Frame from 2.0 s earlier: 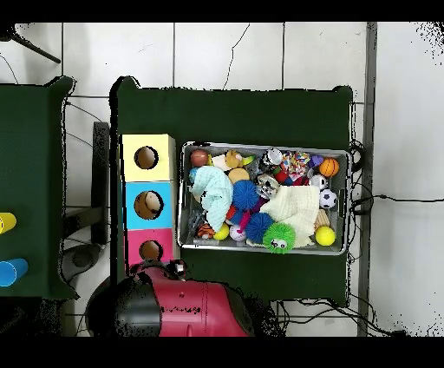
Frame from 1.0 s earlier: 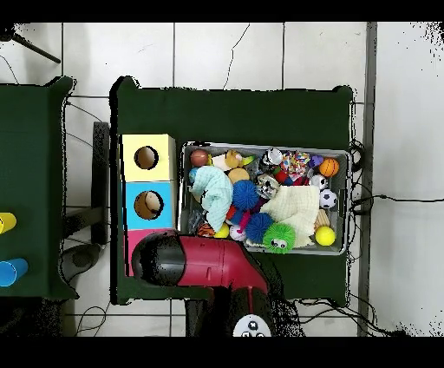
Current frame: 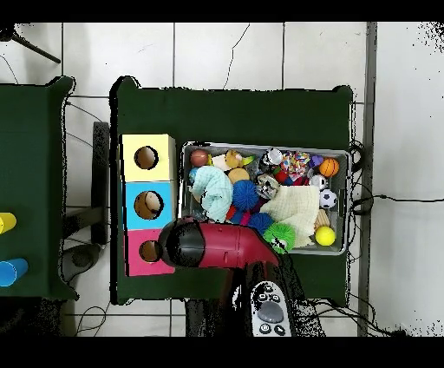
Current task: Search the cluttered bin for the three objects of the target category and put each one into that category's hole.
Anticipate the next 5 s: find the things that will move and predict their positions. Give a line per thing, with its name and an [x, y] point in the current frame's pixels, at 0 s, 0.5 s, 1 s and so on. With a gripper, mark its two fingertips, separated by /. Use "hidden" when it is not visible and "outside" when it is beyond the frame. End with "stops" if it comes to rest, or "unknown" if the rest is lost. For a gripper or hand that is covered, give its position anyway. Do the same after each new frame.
gripper: [194, 223]/[209, 222] [197, 212]/[210, 211] [198, 208]/[211, 207] [198, 212]/[211, 211] [197, 223]/[209, 222] [192, 226]/[205, 225] [190, 224]/[203, 223] [192, 218]/[204, 217] [191, 218]/[204, 217] [199, 216]/[199, 216] [195, 216]/[195, 216]

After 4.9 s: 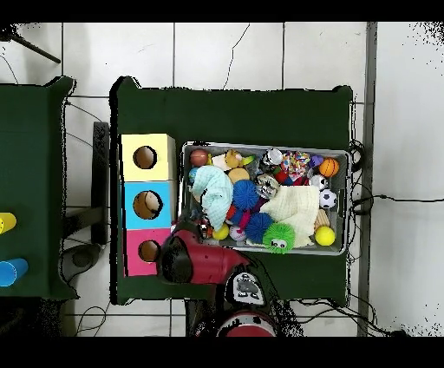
small clear plastic-wrapped item: [196, 222] [190, 224] [185, 225] [177, 226] [164, 222] [142, 209] [136, 206] [142, 204] hidden hidden hidden
gripper: [195, 216]/[195, 216] [190, 219]/[190, 219] [183, 224]/[183, 224] [177, 227]/[177, 227] [166, 225]/[166, 225] [150, 211]/[150, 211] [139, 196]/[139, 196] [142, 196]/[142, 196] [161, 189]/[161, 189] [171, 189]/[171, 189] [179, 190]/[179, 190]

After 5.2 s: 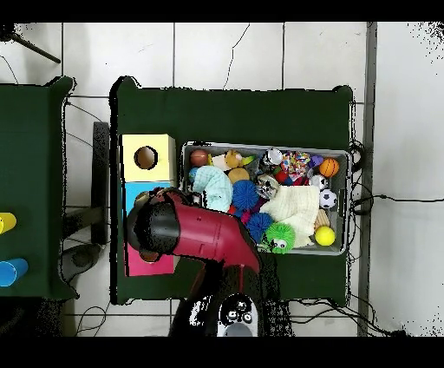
gripper: [186, 190]/[186, 190] [206, 193]/[208, 193] [208, 193]/[223, 195] [213, 192]/[227, 194] [224, 194]/[238, 195] [232, 195]/[246, 196] [244, 192]/[258, 193] [258, 182]/[272, 183] [261, 172]/[275, 174] [260, 159]/[274, 161] [262, 158]/[276, 160]

